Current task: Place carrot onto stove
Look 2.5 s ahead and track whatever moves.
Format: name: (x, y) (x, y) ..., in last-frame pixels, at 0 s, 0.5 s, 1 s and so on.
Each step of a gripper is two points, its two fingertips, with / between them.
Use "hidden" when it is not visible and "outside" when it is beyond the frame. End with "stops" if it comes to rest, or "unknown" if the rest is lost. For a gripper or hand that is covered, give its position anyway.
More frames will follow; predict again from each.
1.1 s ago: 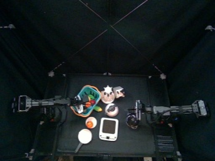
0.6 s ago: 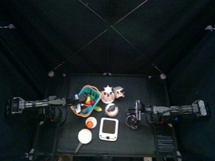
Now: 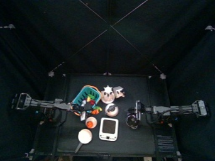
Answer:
orange toy carrot: (95, 112) (106, 117) hidden hidden hidden (107, 130)
left gripper: (95, 113)/(95, 110) (105, 119)/(106, 115) (106, 126)/(107, 122) (106, 129)/(107, 126) (106, 130)/(108, 127) (106, 131)/(108, 128)

